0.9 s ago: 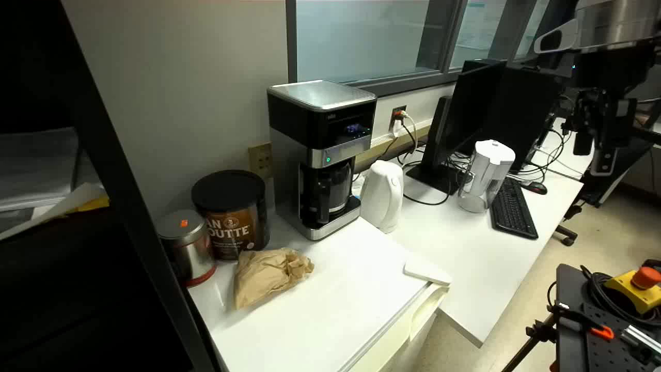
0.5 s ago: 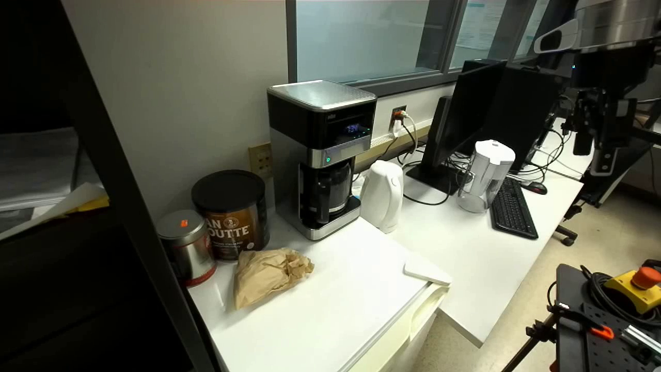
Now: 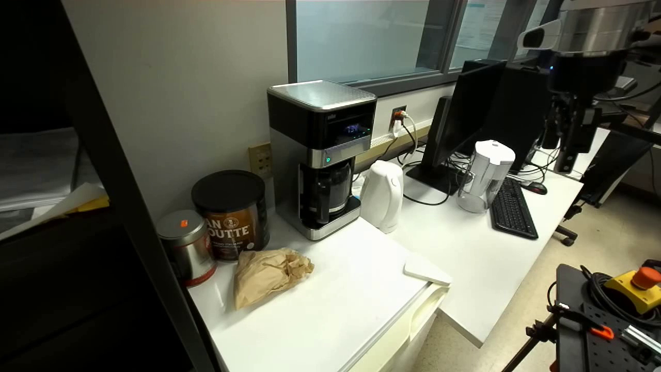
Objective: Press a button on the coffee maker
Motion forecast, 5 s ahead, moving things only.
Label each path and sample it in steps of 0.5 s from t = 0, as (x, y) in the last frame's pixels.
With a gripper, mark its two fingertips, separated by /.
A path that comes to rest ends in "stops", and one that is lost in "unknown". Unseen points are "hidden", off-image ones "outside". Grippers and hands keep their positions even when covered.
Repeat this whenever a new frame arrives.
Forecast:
gripper: (550, 149)/(560, 172) (491, 147)/(498, 178) (448, 145)/(450, 171) (413, 144)/(412, 150) (391, 141)/(390, 142) (378, 142)/(378, 143) (370, 143)/(370, 143) (365, 144)/(365, 145) stops

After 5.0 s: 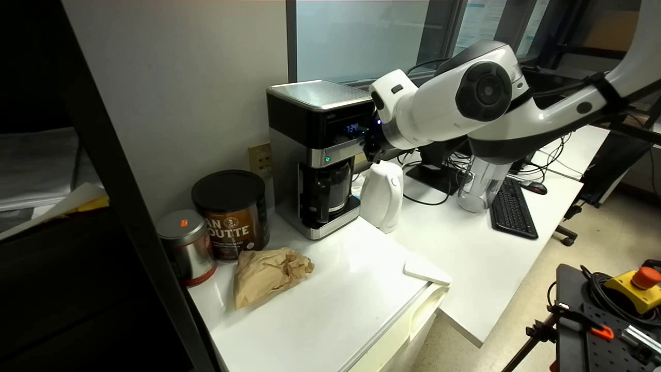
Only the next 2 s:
gripper: (361, 143)/(361, 143) (359, 154)/(359, 154) (370, 163)/(370, 164) (380, 162)/(380, 162) (385, 181)/(385, 181)

